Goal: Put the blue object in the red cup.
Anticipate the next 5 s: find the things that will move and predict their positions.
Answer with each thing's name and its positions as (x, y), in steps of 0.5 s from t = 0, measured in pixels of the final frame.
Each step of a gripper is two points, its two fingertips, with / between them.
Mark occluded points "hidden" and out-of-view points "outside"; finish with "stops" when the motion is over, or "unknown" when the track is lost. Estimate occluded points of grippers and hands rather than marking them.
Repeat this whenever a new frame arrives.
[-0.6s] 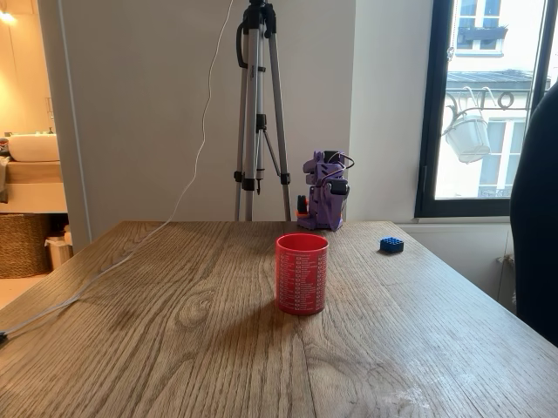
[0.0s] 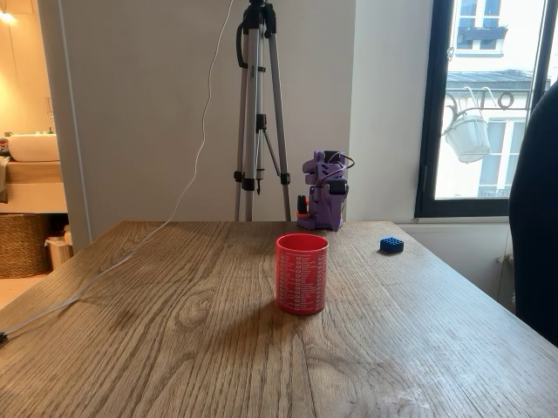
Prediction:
blue toy brick: (391, 246) (391, 246) (391, 246) (391, 246) (391, 246) (391, 246) (391, 246) (391, 237) (389, 226) (367, 194) (337, 172)
purple robot gripper: (333, 228)/(335, 231) (350, 227)/(352, 229) (367, 226)/(369, 228) (381, 225)/(386, 228) (383, 229)/(401, 233) (384, 233)/(417, 239) (379, 240)/(412, 254) (380, 235)/(406, 246) (383, 226)/(401, 233) (361, 195)/(376, 193) (331, 174)/(346, 164)

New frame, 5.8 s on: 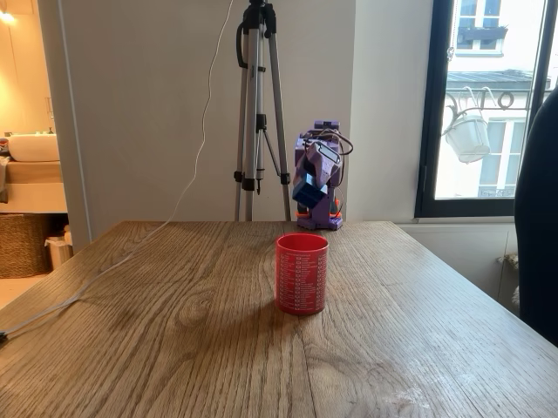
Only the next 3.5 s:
purple robot gripper: (304, 197)/(319, 187) (313, 201)/(323, 196) (322, 205)/(327, 204) (331, 205)/(333, 208) (342, 191)/(345, 192) (343, 195)/(346, 196) (338, 210)/(340, 212) (332, 225)/(333, 228)

